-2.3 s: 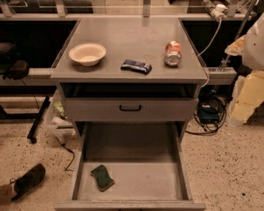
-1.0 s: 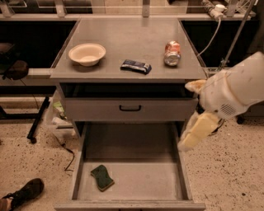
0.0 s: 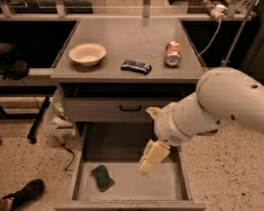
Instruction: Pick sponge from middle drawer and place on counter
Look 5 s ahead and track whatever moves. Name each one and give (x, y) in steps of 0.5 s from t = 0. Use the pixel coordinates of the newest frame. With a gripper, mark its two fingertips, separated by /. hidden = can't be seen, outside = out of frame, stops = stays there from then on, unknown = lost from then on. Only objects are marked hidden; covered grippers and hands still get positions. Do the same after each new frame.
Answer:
robot gripper: (141, 173)/(147, 110) (131, 180)/(136, 124) (120, 187)/(126, 138) (110, 192)/(117, 148) (105, 192)/(113, 149) (101, 191)/(111, 149) (101, 190)/(110, 150) (100, 190)/(105, 153) (99, 192)/(101, 155) (98, 194)/(98, 156) (99, 194)/(100, 159)

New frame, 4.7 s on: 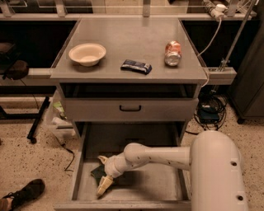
green and yellow sponge: (102, 178) (105, 177) (109, 176) (113, 172) (117, 167) (122, 158) (132, 142) (141, 125) (143, 117) (141, 105) (135, 77)
robot gripper: (98, 195)/(99, 157) (100, 193)/(102, 160) (103, 190)/(106, 163) (107, 186)/(110, 158) (111, 181)/(113, 153) (117, 172)/(117, 145) (125, 156)/(126, 129) (133, 138)/(134, 111) (134, 130)/(136, 103) (132, 118)/(134, 91) (127, 90)/(129, 63)

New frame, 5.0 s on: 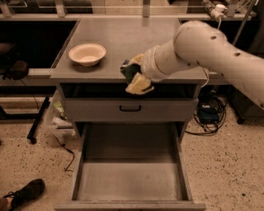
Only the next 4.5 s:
green and yellow sponge: (135, 77) (131, 53) (137, 38) (143, 34) (146, 35) (146, 39) (145, 42) (147, 44) (147, 52) (146, 53)
robot gripper: (127, 90)/(129, 63) (123, 65)/(128, 37) (126, 46)/(134, 24) (132, 38)/(140, 22) (134, 37)/(142, 25) (134, 39)/(142, 29) (134, 42)/(143, 32) (134, 44)/(147, 31) (131, 48)/(151, 30) (138, 46)/(160, 26)

